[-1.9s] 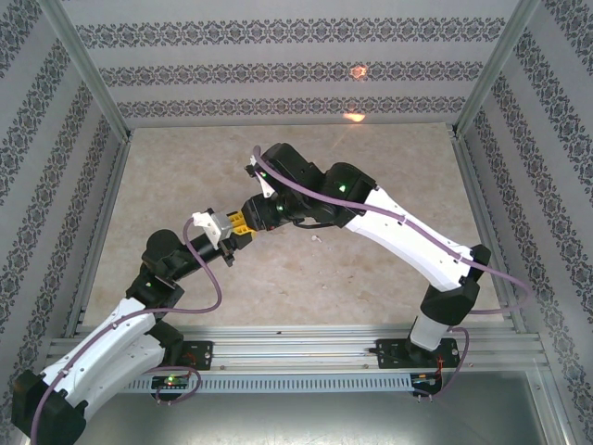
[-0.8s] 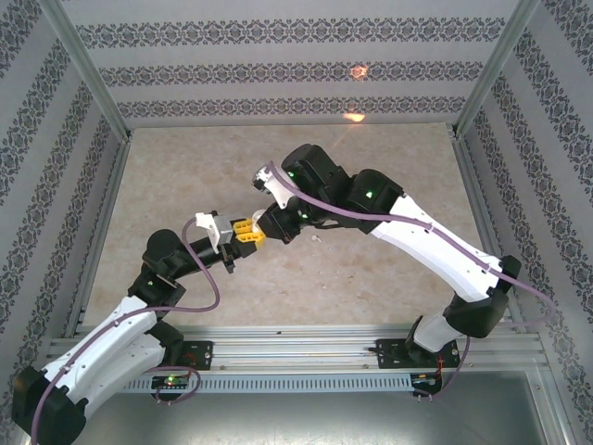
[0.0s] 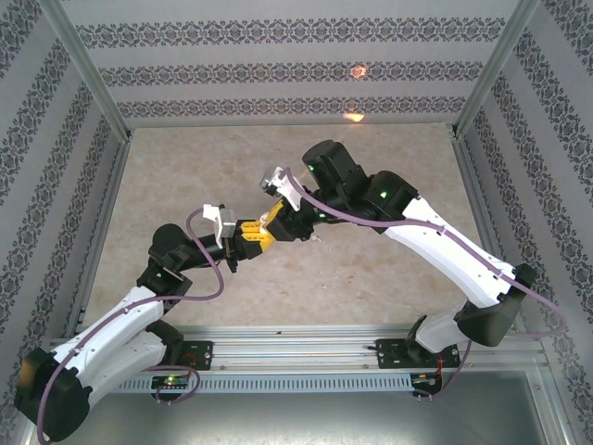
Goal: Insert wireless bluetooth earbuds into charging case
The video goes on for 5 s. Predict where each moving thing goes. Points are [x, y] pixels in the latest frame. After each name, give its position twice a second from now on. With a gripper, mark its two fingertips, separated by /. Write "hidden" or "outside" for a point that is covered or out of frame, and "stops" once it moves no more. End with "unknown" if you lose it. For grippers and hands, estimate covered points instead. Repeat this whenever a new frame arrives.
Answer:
robot's left gripper: [271, 230]/[272, 233] [273, 228]/[274, 232] [271, 225]/[273, 229] [265, 221]/[267, 224] stops
robot's right gripper: [263, 229]/[266, 221] [265, 218]/[273, 206] [270, 213]/[280, 206] [258, 217]/[270, 212] [257, 218]/[263, 215] [259, 215]/[263, 214] [266, 213]/[269, 211] [266, 213]/[269, 212] [264, 216]/[267, 215] [262, 217]/[269, 214] [263, 216]/[272, 213]

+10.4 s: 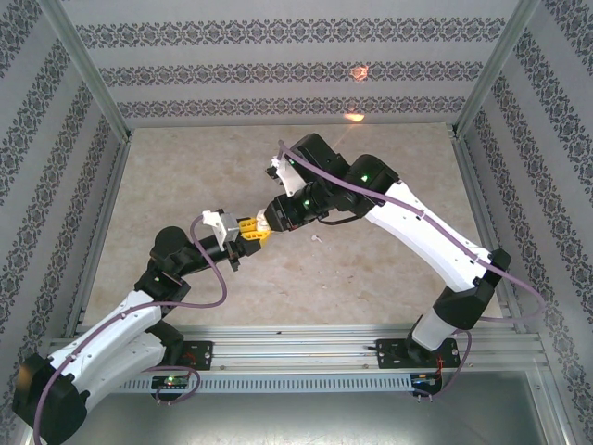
white wireless earbud: [316, 238] [316, 238] [316, 238] [316, 238] [316, 238] [316, 238] [316, 238] [316, 238] [317, 235] [318, 232] [292, 220]
robot's right gripper: [267, 223]/[274, 220] [267, 218]/[269, 218] [266, 215]/[267, 215] [259, 213]/[272, 213] [294, 190]/[309, 191] [307, 224]/[316, 224] [303, 230]/[312, 226] [307, 240]/[316, 236] [313, 241]/[317, 239] [314, 229]/[315, 229] [293, 201]/[294, 201]

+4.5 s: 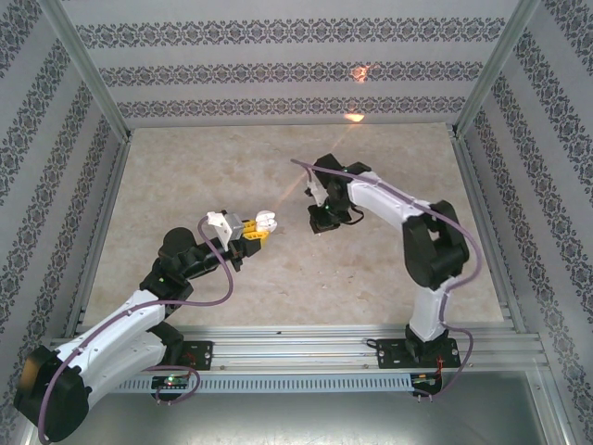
white round charging case: [266, 221] [267, 217] [269, 213] stops
white wireless earbud: [318, 232] [292, 220] [267, 208] [265, 208] [265, 207] [265, 207] [265, 207] [263, 205] [263, 206] hidden hidden
robot's left gripper: [264, 226]/[266, 229] [268, 221]/[270, 224] [269, 218]/[270, 221] stops
robot's right gripper: [315, 231]/[316, 231] [295, 202]/[295, 201] [268, 209]/[268, 208] [265, 210]/[265, 209] [264, 209]/[265, 209] [264, 211]/[266, 209] [263, 214]/[267, 209] [260, 210]/[264, 207] [261, 210]/[265, 206] [260, 212]/[266, 207] [262, 208]/[269, 203]

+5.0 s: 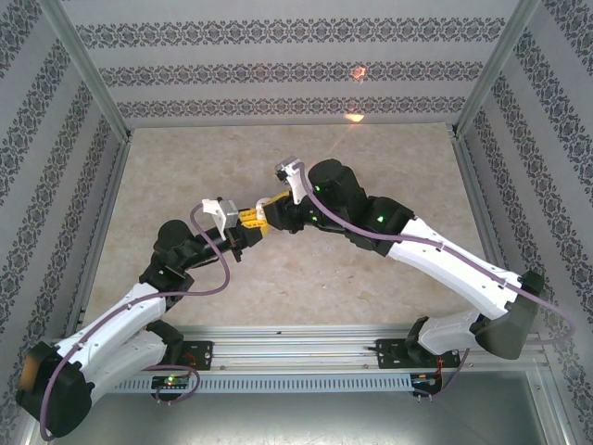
robot's right gripper: [262, 208]/[269, 203] [262, 199]/[269, 194] [258, 211]/[262, 207] [264, 214]/[267, 211] [270, 216]/[271, 215] [269, 214]/[272, 211] [258, 213]/[266, 207] [260, 211]/[268, 206] [263, 210]/[269, 207] [269, 211]/[275, 208] [264, 209]/[279, 202]

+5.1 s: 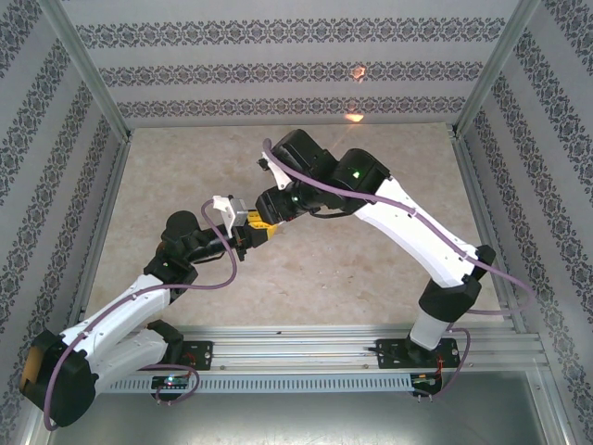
white round charging case: [274, 215] [274, 215] [274, 215] [274, 215] hidden [275, 217] [276, 219] [276, 220] [276, 222] [274, 240] [274, 242]
robot's left gripper: [274, 218]/[275, 221] [274, 218]/[275, 221] [274, 218]/[275, 221] [273, 217]/[274, 220] [272, 218]/[274, 221] [274, 222]/[275, 225] [275, 222]/[276, 225] [274, 218]/[276, 221] [275, 229]/[277, 230] [260, 244]/[279, 248] [191, 208]/[224, 213]
robot's right gripper: [262, 210]/[278, 203] [260, 211]/[276, 204] [265, 210]/[275, 205] [263, 214]/[271, 210] [262, 210]/[276, 204] [278, 188]/[285, 187] [268, 203]/[271, 203] [274, 204]/[279, 203] [347, 207]/[378, 205] [401, 222]/[434, 230] [398, 211]/[430, 217]

